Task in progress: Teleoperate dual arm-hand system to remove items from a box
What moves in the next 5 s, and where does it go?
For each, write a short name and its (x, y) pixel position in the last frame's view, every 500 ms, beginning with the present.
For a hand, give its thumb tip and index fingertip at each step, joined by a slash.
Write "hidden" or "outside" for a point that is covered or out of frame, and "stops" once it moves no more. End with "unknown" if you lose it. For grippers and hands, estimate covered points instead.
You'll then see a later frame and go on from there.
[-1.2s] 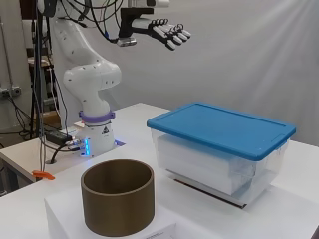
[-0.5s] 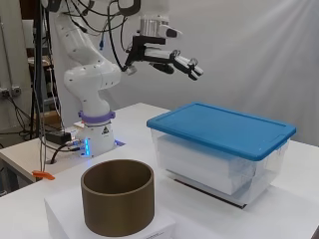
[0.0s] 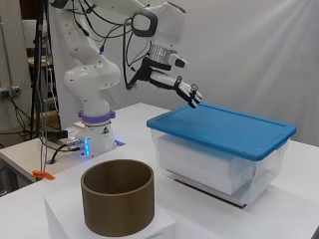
blue plastic lid: (221, 128) (223, 130) (235, 124) (261, 104) (249, 102) (250, 124) hidden hidden hidden hidden hidden
red snack packet: hidden hidden hidden (209, 133) (209, 133) (209, 133) (209, 133) (209, 133) (201, 128) (194, 95) (156, 97)
clear plastic storage bin: (219, 155) (221, 156) (226, 156) (229, 156) stops
five-fingered robot hand: (174, 90)/(201, 98) (162, 109)/(197, 112) (181, 92)/(212, 90) (212, 57)/(233, 49) (224, 48)/(245, 41) (223, 45)/(248, 39) (210, 77)/(233, 80) (197, 113)/(221, 121) (190, 126)/(212, 130) (182, 96)/(199, 93) (144, 95)/(158, 88)

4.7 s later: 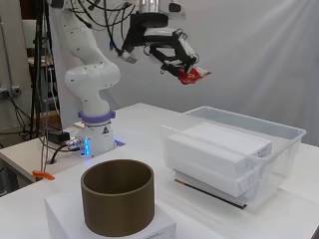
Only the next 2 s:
red snack packet: (192, 75) (132, 111) (109, 163) (109, 191) (108, 196)
five-fingered robot hand: (180, 75)/(194, 68) (120, 108)/(134, 101) (101, 131)/(119, 135) (123, 110)/(148, 119) (152, 65)/(186, 68)

